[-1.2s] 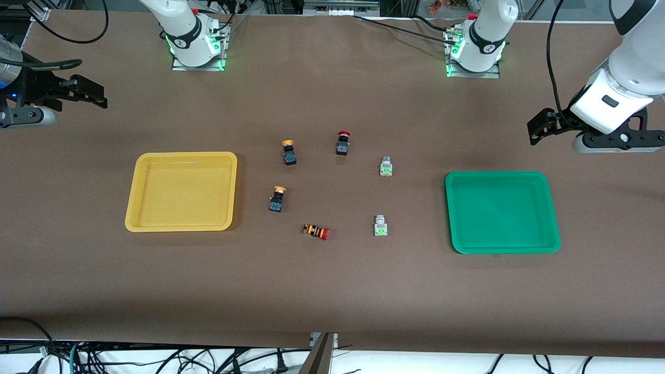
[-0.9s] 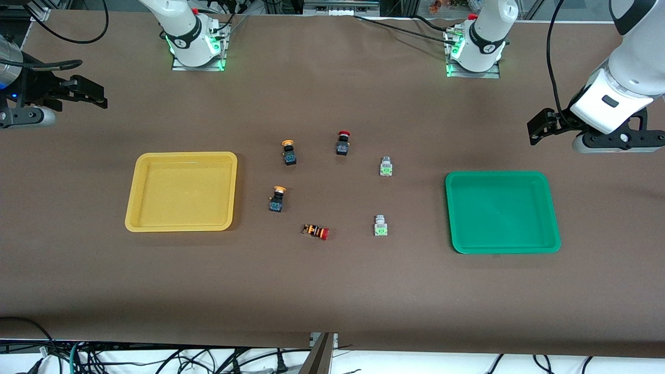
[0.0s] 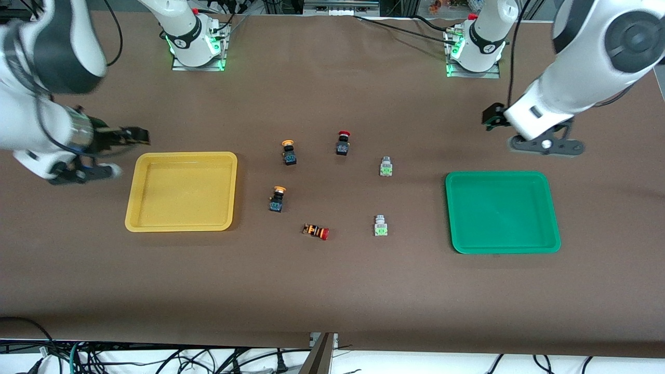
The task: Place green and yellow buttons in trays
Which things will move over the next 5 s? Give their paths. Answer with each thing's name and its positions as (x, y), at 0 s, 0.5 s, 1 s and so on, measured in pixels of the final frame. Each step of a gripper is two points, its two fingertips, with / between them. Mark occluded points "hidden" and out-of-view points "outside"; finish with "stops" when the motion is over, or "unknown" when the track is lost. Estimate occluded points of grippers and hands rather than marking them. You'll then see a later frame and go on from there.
yellow-capped button: (276, 198) (276, 198) (276, 198) (276, 198) (276, 198) (271, 197) (247, 189) hidden hidden hidden hidden
robot's left gripper: (489, 127)/(528, 131) (429, 159)/(462, 163) (392, 166)/(421, 169) (375, 166)/(401, 170) (376, 167)/(392, 170) (402, 173)/(414, 175) (477, 202)/(491, 206) (467, 207)/(479, 211) (461, 208)/(491, 218) (411, 212)/(442, 218) (372, 226)/(401, 227)
robot's right gripper: (112, 147)/(148, 142) (211, 179)/(242, 178) (245, 195)/(272, 200) (262, 199)/(288, 204) (266, 203)/(289, 208) (270, 205)/(281, 207) (232, 195)/(245, 195) (168, 189)/(181, 189) (159, 189)/(170, 190) (153, 190)/(169, 191) (171, 183)/(200, 180)

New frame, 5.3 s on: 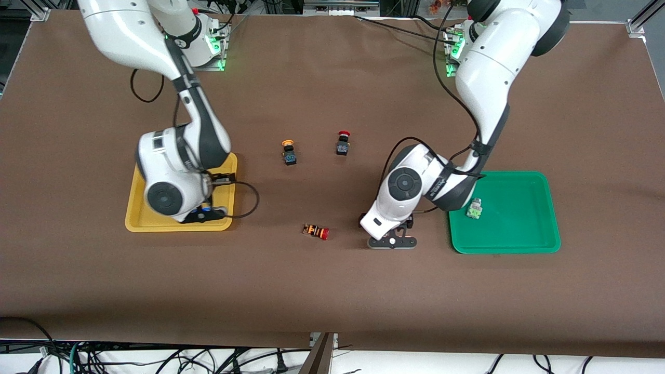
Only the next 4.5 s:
yellow-capped button: (289, 152) (289, 152) hidden hidden hidden hidden (212, 176) (210, 182) stops
robot's left gripper: (368, 227)/(396, 227) (371, 230)/(385, 230) (411, 227)/(424, 227) (474, 222)/(488, 226) (510, 226)/(523, 231) (500, 219)/(526, 230) (513, 188)/(554, 196) (547, 160)/(592, 162) (540, 151)/(583, 153) (539, 151)/(582, 153)
robot's right gripper: (199, 180)/(228, 177) (248, 169)/(276, 169) (272, 158)/(299, 157) (275, 159)/(301, 156) (278, 160)/(297, 158) (278, 164)/(289, 163) (217, 181)/(230, 180) (197, 188)/(209, 187) (188, 191)/(216, 190) (160, 174)/(192, 173)

